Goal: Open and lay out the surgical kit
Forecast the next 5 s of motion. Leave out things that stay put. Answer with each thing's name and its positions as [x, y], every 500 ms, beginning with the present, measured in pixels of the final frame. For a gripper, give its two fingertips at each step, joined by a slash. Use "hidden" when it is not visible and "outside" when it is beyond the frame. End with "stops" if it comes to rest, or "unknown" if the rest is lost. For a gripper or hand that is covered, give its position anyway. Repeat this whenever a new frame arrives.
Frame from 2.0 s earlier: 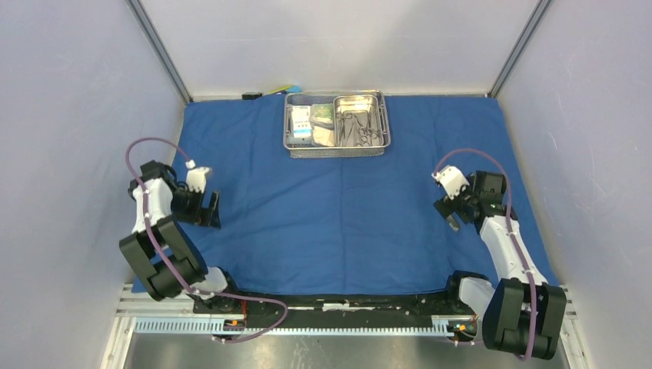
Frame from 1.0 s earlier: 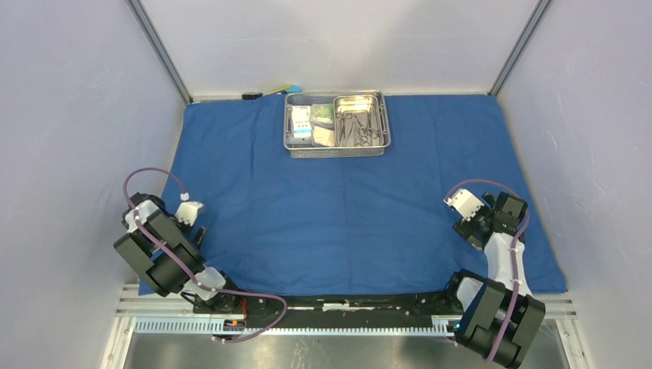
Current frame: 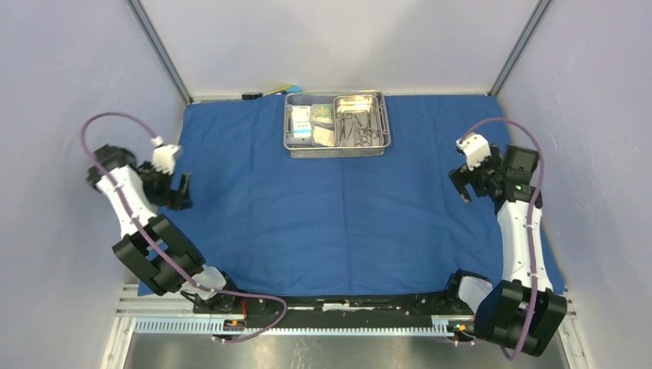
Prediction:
wire mesh basket: [336, 124] [336, 124] [336, 124] [336, 124] [336, 124] [335, 124] [321, 125] [303, 127] stops
steel tray of surgical instruments: [359, 121] [359, 121] [359, 121] [359, 121] [359, 121] [358, 121] [343, 123] [326, 123] stops
white pouch with blue label: [301, 122] [301, 122] [301, 122] [301, 122] [301, 122] [301, 122] [286, 125] [269, 127] stops
green packet: [322, 114] [322, 114] [322, 114] [322, 114] [322, 114] [321, 114] [308, 116] [290, 118] stops
beige gauze packet: [323, 136] [323, 136] [323, 136] [323, 136] [323, 136] [322, 136] [309, 138] [292, 141] stops
robot's left gripper: [168, 198]/[192, 205] [256, 133]/[274, 134] [280, 119]/[293, 116] [283, 125]/[293, 122] [288, 123]/[293, 121] [287, 123]/[291, 120] [270, 125]/[274, 123] [244, 122]/[246, 121] [228, 128]/[239, 122] [247, 123]/[260, 118] [247, 127]/[256, 124]
robot's right gripper: [457, 186]/[483, 169] [426, 158]/[450, 145] [420, 148]/[442, 140] [418, 150]/[440, 145] [421, 153]/[443, 148] stops

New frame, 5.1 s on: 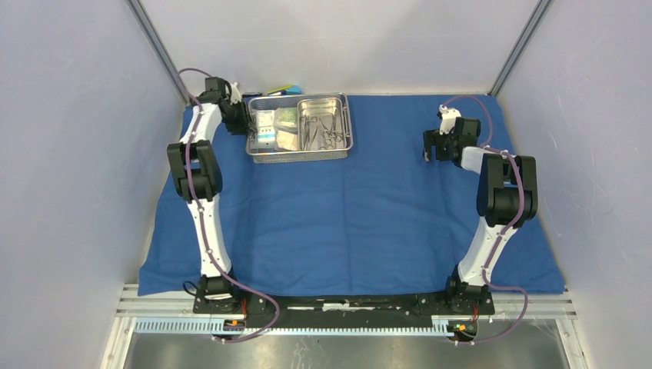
wire mesh basket: [300, 127] [294, 131] [284, 130] [273, 128] stops
steel tray of surgical instruments: [322, 124] [317, 129] [308, 129] [297, 126] stops
white pouch with blue label: [265, 127] [260, 129] [251, 129] [241, 127] stops
green packet: [286, 118] [283, 121] [273, 120] [263, 119] stops
beige gauze packet: [287, 141] [281, 143] [272, 143] [262, 142] stops
robot's left gripper: [250, 133]/[257, 131] [249, 134]/[250, 134] [233, 132]/[234, 132] [228, 135]/[228, 134] [211, 132]/[233, 130] [205, 155]/[229, 159] [222, 217]/[241, 227] [219, 218]/[237, 231] [222, 203]/[242, 213] [228, 187]/[248, 195] [225, 216]/[243, 227]
robot's right gripper: [425, 154]/[448, 150] [426, 154]/[448, 150] [426, 154]/[449, 150] [427, 154]/[450, 150] [431, 144]/[456, 136] [426, 155]/[449, 143] [423, 149]/[446, 140] [429, 149]/[453, 139] [428, 148]/[451, 137] [461, 161]/[489, 155] [474, 172]/[502, 167]

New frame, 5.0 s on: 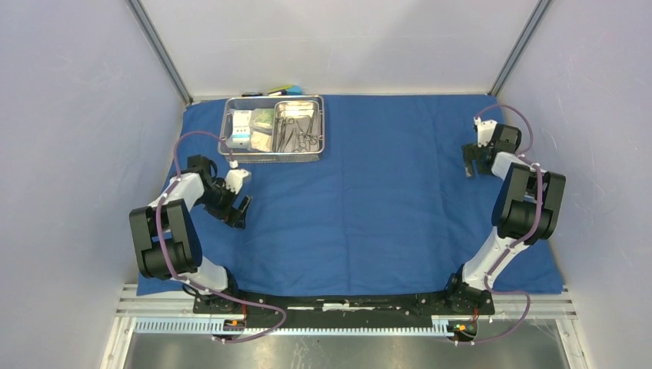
robot's left gripper: [226, 215]/[244, 227] [221, 220]/[240, 233] [208, 212]/[230, 227] [198, 251]/[217, 269] [191, 264]/[209, 284] [178, 235]/[198, 256] [195, 178]/[220, 185] [232, 139]/[253, 141] [249, 124]/[270, 126] [247, 132]/[267, 133] [278, 119]/[294, 122]
robot's right gripper: [473, 172]/[501, 167] [478, 174]/[506, 169] [473, 183]/[500, 172] [473, 233]/[495, 215] [476, 238]/[497, 219] [482, 221]/[504, 202] [456, 193]/[479, 174] [436, 170]/[460, 155] [426, 176]/[448, 160] stops

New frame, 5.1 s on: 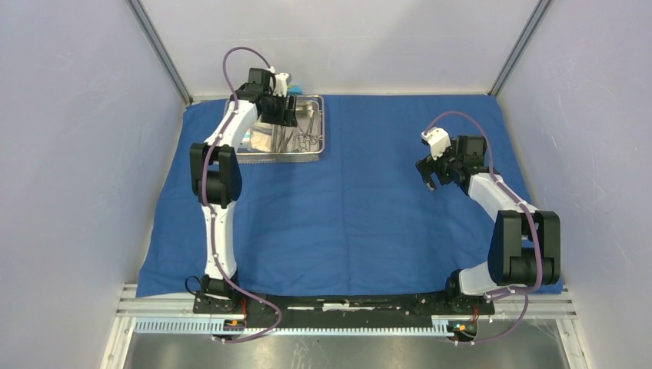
wire mesh basket: [272, 128] [272, 128] [272, 128] [272, 128] [272, 133] [272, 138] stops
steel tray of surgical instruments: [296, 126] [296, 126] [297, 126] [297, 126] [297, 132] [297, 138] [296, 142] [294, 139] [293, 136] [295, 136] [302, 136]
white pouch with blue label: [240, 127] [240, 127] [240, 127] [240, 127] [240, 132] [240, 137] [240, 141] stops
beige gauze packet: [261, 142] [261, 142] [261, 142] [261, 142] hidden hidden hidden hidden [260, 154] stops
robot's left gripper: [281, 122]/[296, 125] [279, 138]/[295, 140] [268, 135]/[284, 139] [273, 143]/[283, 146] [274, 148]/[277, 148] [273, 157]/[274, 157] [277, 163]/[277, 163] [278, 160]/[279, 159] [273, 159]/[274, 159] [276, 158]/[283, 155] [279, 156]/[291, 152]

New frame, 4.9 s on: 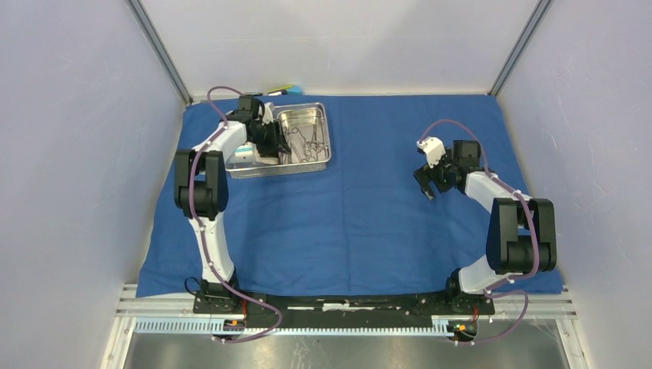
white pouch with blue label: [243, 142] [243, 142] [243, 142] [243, 142] [243, 138] [247, 120] [283, 126] [320, 137] [357, 149] [361, 155] [366, 160]
robot's left gripper: [281, 156]/[291, 153] [258, 141]/[274, 140] [236, 140]/[251, 139] [237, 145]/[252, 143] [240, 141]/[246, 141] [237, 119]/[243, 118] [312, 146]/[315, 145] [350, 157]/[351, 156] [356, 159]/[357, 157] [359, 163]/[360, 161] [359, 171]/[361, 169]
robot's right gripper: [422, 190]/[442, 174] [422, 190]/[441, 174] [421, 191]/[441, 175] [421, 191]/[441, 175] [421, 191]/[441, 175] [420, 185]/[440, 169] [397, 154]/[413, 136] [370, 170]/[378, 157] [370, 158]/[371, 150] [366, 160]/[368, 155] [367, 162]/[367, 162]

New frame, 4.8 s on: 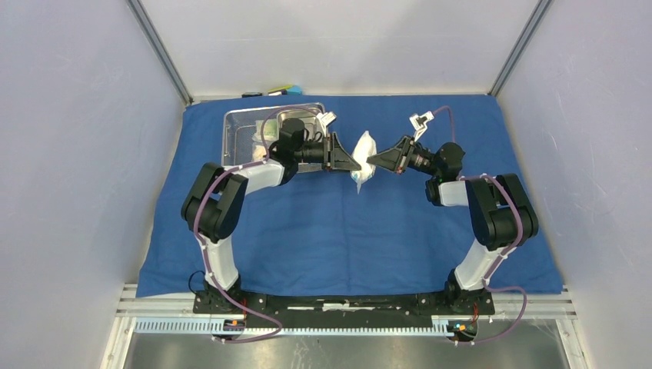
white pouch with blue label: [363, 160] [372, 159] [432, 183] [460, 212] [462, 218] stops
green packet: [266, 129] [266, 129] hidden hidden [266, 129] [266, 129] [266, 129] [266, 129] [266, 128] [266, 125] [298, 140]
robot's left gripper: [359, 169]/[361, 168] [352, 172]/[360, 170] [321, 166]/[336, 169] [305, 160]/[324, 166] [285, 150]/[307, 155] [255, 126]/[279, 128] [254, 141]/[274, 140] [252, 139]/[271, 134] [260, 139]/[272, 135] [264, 132]/[264, 132] [281, 134]/[281, 134]
robot's right gripper: [367, 160]/[367, 160] [376, 158]/[376, 158] [437, 172]/[437, 172] [457, 209]/[459, 208] [448, 216]/[468, 207] [434, 181]/[457, 168] [420, 182]/[441, 169] [419, 186]/[440, 172] [419, 186]/[440, 173] [418, 186]/[439, 173] [387, 157]/[405, 142]

